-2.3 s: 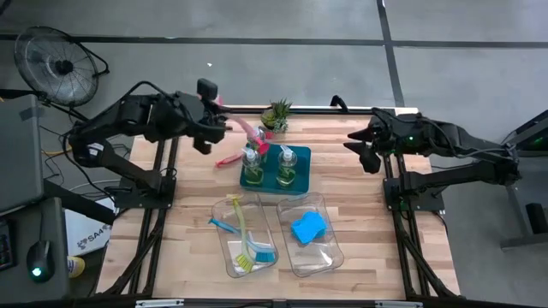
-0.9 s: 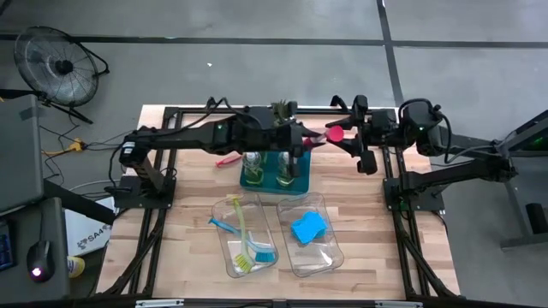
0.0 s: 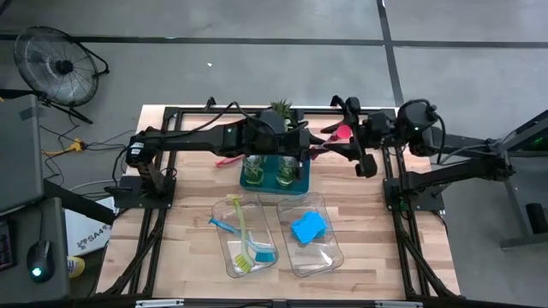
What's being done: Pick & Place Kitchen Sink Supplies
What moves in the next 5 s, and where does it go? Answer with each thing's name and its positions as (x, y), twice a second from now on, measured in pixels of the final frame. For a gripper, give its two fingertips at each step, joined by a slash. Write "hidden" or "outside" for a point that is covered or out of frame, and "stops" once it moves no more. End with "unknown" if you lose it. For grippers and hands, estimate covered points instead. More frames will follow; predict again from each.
pink dish brush: (326, 143) (326, 143) (327, 145) (324, 149) (303, 160) (279, 163) (264, 159) (262, 160) (261, 165) (256, 170) (251, 176)
robot's left gripper: (329, 143)/(329, 148) (329, 143)/(329, 148) (325, 135)/(324, 150) (273, 117)/(273, 135) (243, 126)/(242, 144) (238, 145)/(236, 164) (263, 150)/(262, 169) (278, 151)/(278, 167) (278, 157)/(278, 160) (276, 154)/(276, 157) (267, 163)/(267, 166)
robot's right gripper: (325, 145)/(322, 132) (331, 140)/(329, 133) (328, 139)/(326, 133) (325, 143)/(323, 138) (300, 151)/(298, 146) (271, 160)/(270, 154) (262, 154)/(261, 147) (262, 158)/(261, 151) (262, 159)/(261, 152) (269, 154)/(267, 141) (308, 122)/(309, 106)

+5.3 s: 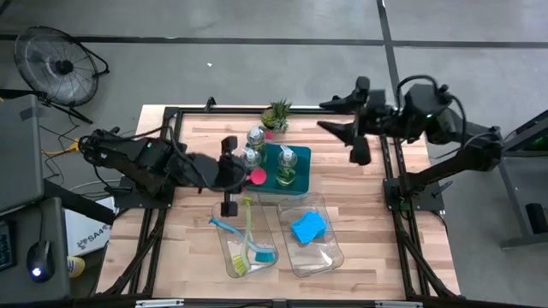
pink dish brush: (248, 179) (246, 208) (241, 213) (241, 213) (247, 215) (251, 218) (251, 229) (250, 237) (249, 240) (249, 238) (248, 232)
clear plastic container: (245, 235) (245, 235) (245, 235) (245, 235) (245, 235) (245, 235) (244, 240) (244, 245) stops
green dish brush: (245, 238) (245, 238) (245, 238) (245, 238) (245, 238) (245, 238) (244, 242) (244, 246) stops
blue dish brush: (244, 240) (244, 240) (244, 240) (244, 240) (244, 240) (244, 240) (242, 246) (241, 251) stops
robot's left gripper: (262, 174)/(262, 177) (267, 213)/(267, 216) (249, 208)/(249, 211) (251, 210)/(252, 212) (257, 212)/(258, 214) (261, 213)/(262, 215) (261, 224)/(262, 227) (258, 233)/(259, 236) (256, 238)/(258, 250) (250, 238)/(251, 252) (233, 222)/(236, 237)
robot's right gripper: (318, 124)/(319, 108) (320, 127)/(322, 112) (321, 140)/(322, 126) (315, 146)/(318, 132) (305, 153)/(309, 139) (303, 154)/(306, 140) (306, 158)/(310, 145) (309, 160)/(312, 147) (313, 165)/(316, 152) (318, 165)/(321, 152) (318, 163)/(321, 149)

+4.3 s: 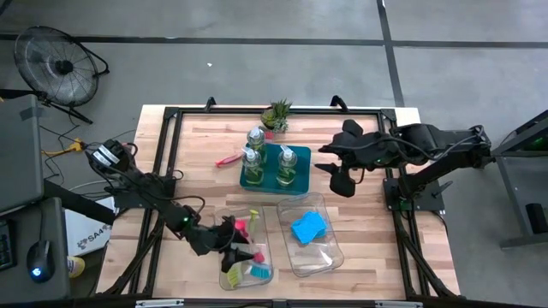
robot's left gripper: (254, 244)/(254, 258) (241, 229)/(243, 244) (226, 210)/(229, 224) (222, 195)/(227, 209) (229, 203)/(233, 219) (228, 198)/(233, 213) (216, 172)/(221, 186) (219, 158)/(225, 172) (218, 150)/(222, 164) stops
robot's right gripper: (316, 166)/(319, 153) (318, 163)/(321, 149) (319, 162)/(322, 148) (320, 159)/(324, 145) (320, 153)/(324, 139) (320, 149)/(324, 136) (319, 150)/(324, 136) (320, 150)/(324, 136) (321, 145)/(326, 132) stops

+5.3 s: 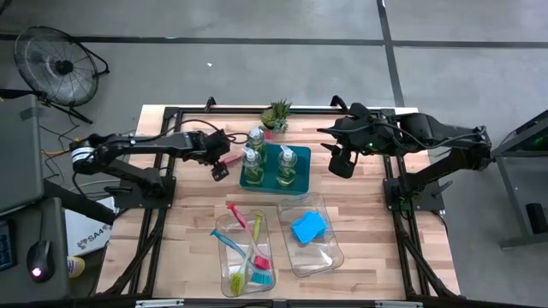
pink dish brush: (245, 151) (245, 151) (245, 151) (245, 151) (245, 151) (245, 151) (245, 151) (245, 150) (242, 151) (236, 153) (229, 156)
robot's left gripper: (218, 154)/(224, 166) (216, 152)/(224, 164) (215, 151)/(223, 162) (216, 152)/(224, 162) (222, 152)/(230, 163) (220, 153)/(230, 161) (218, 159)/(230, 164) (218, 157)/(228, 166) (219, 162)/(225, 168) (220, 165)/(222, 168) (212, 167)/(214, 170)

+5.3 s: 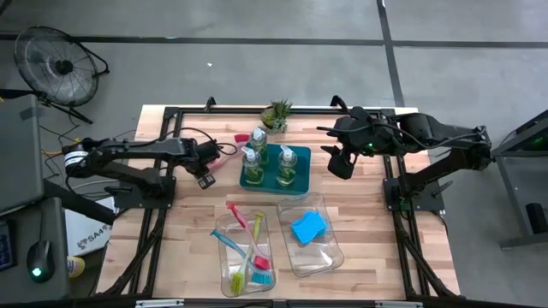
pink dish brush: (225, 157) (222, 147) (223, 131) (231, 107) (248, 95) (259, 93) (275, 101) (297, 136) (308, 165) (303, 167) (298, 168)
robot's left gripper: (202, 169)/(204, 171) (200, 164)/(202, 166) (203, 149)/(204, 152) (209, 127)/(210, 130) (222, 110)/(223, 113) (229, 113)/(230, 116) (243, 97)/(244, 100) (270, 112)/(269, 115) (285, 130)/(284, 130) (286, 140)/(284, 138) (286, 142)/(284, 139)
robot's right gripper: (322, 148)/(327, 136) (322, 148)/(327, 136) (322, 147)/(328, 135) (319, 148)/(323, 134) (310, 141)/(315, 128) (317, 137)/(321, 124) (333, 131)/(337, 118) (348, 132)/(351, 119) (346, 150)/(346, 138) (323, 160)/(323, 149) (296, 170)/(296, 159)

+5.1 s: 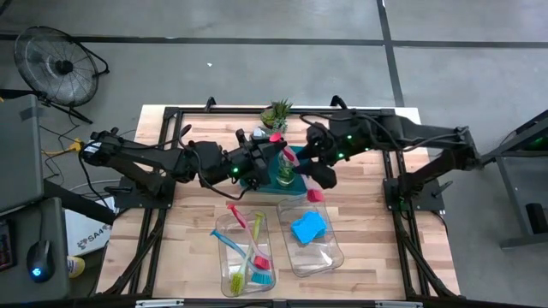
pink dish brush: (297, 169) (297, 169) (298, 169) (298, 169) (298, 167) (295, 168) (291, 172) (273, 194) (256, 216) (244, 232) (242, 237)
robot's left gripper: (286, 141)/(284, 139) (286, 142)/(284, 140) (286, 142)/(284, 139) (286, 142)/(284, 140) (289, 148)/(285, 143) (270, 115)/(265, 117) (207, 88)/(212, 101) (203, 107)/(208, 122) (206, 112)/(211, 127) (207, 121)/(210, 137) (208, 140)/(209, 157)
robot's right gripper: (294, 171)/(294, 161) (289, 165)/(289, 159) (289, 163)/(289, 160) (289, 163)/(289, 160) (289, 164)/(290, 161) (291, 158)/(292, 155) (284, 163)/(285, 160) (263, 185)/(264, 182) (243, 213)/(244, 209) (238, 223)/(239, 220) (237, 229)/(239, 227)

